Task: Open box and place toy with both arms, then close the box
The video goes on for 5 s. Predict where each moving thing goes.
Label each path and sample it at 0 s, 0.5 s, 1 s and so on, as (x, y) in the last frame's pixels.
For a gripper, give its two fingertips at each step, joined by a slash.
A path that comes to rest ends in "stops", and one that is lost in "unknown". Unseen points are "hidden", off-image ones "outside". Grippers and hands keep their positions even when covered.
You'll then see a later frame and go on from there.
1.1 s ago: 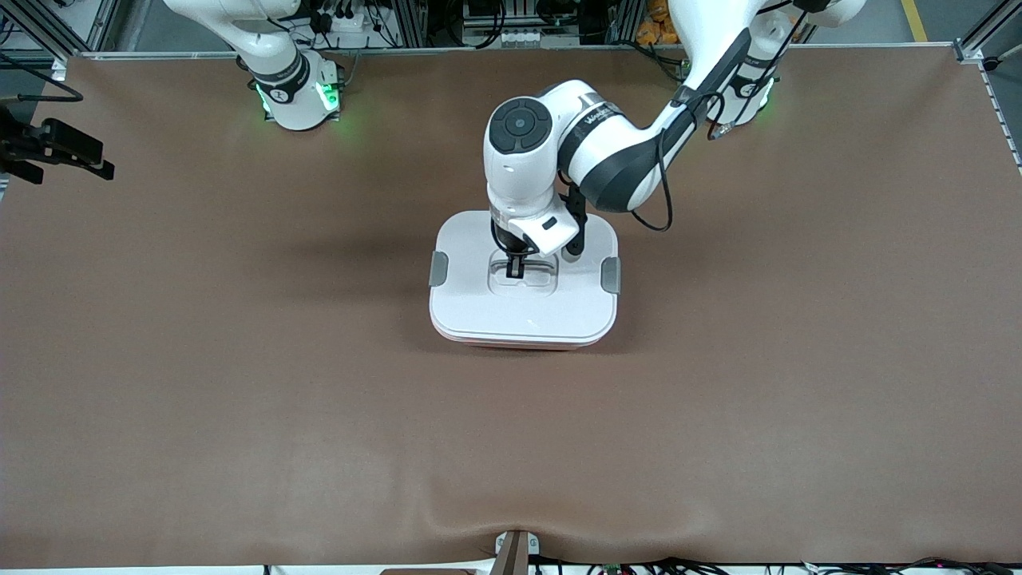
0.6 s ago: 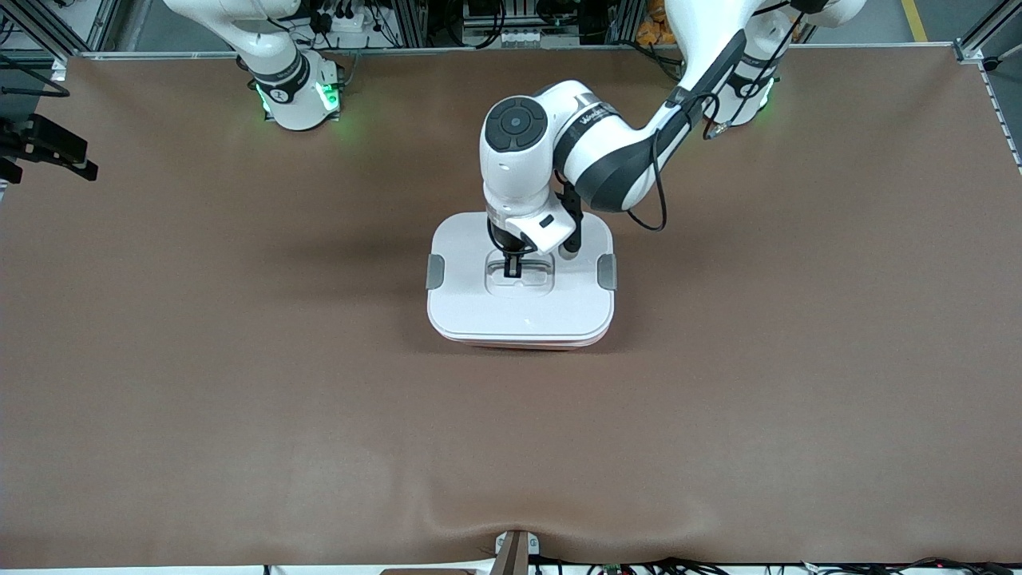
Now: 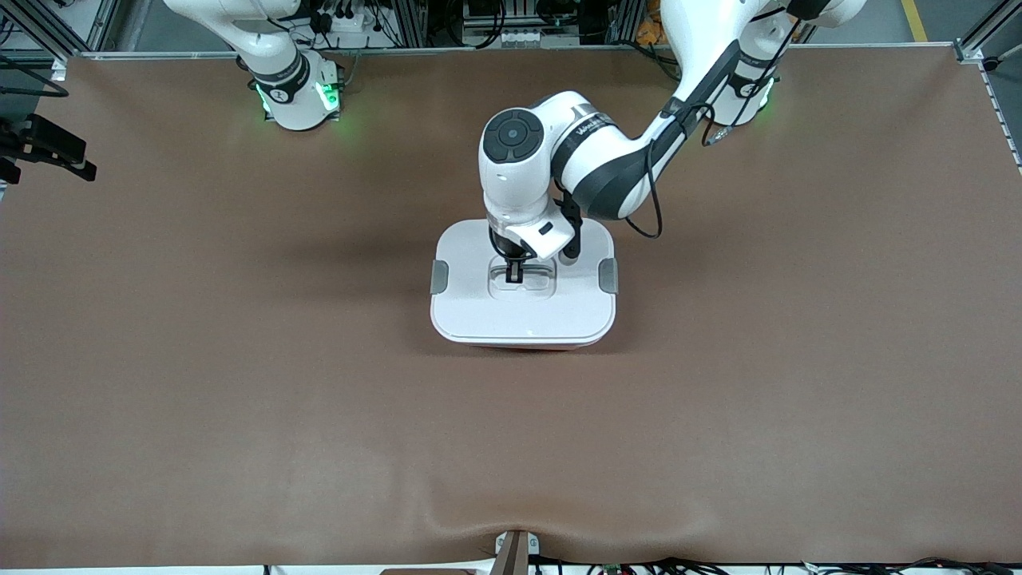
robot's left gripper: (517, 268)/(517, 264) (517, 268)/(517, 265) (516, 268)/(516, 265) (515, 268)/(515, 265) (514, 268)/(514, 265) (514, 268)/(514, 265) (513, 277)/(514, 253) (513, 288)/(514, 243) (546, 290)/(551, 242) (624, 290)/(635, 238) (716, 307)/(737, 255)

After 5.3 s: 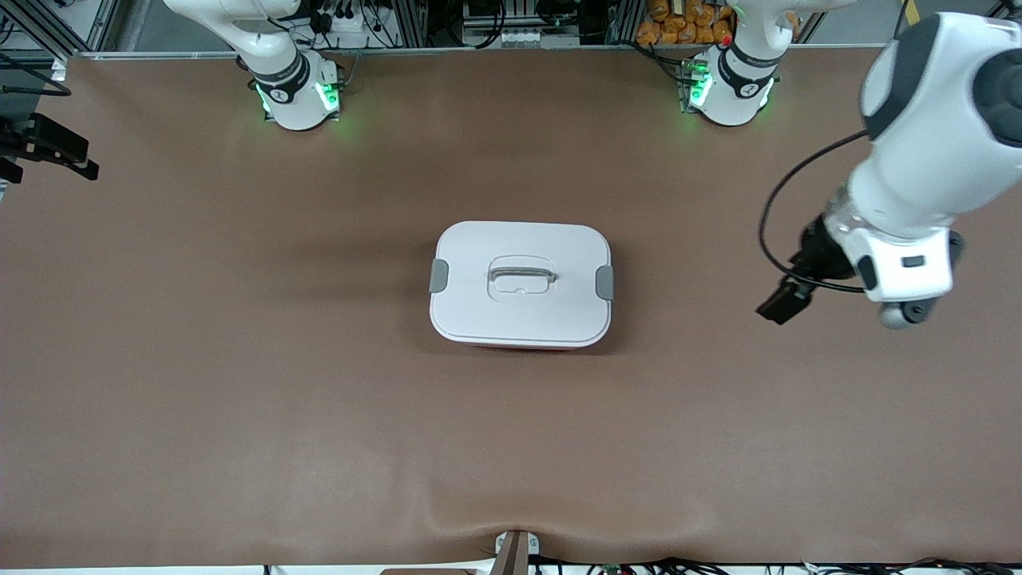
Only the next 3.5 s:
robot's left gripper: (770, 314)/(801, 267) (843, 318)/(886, 280) (894, 302)/(949, 275) (921, 241)/(990, 223) (888, 184)/(958, 171) (885, 167)/(954, 156) (875, 168)/(944, 158) (875, 169)/(944, 159)

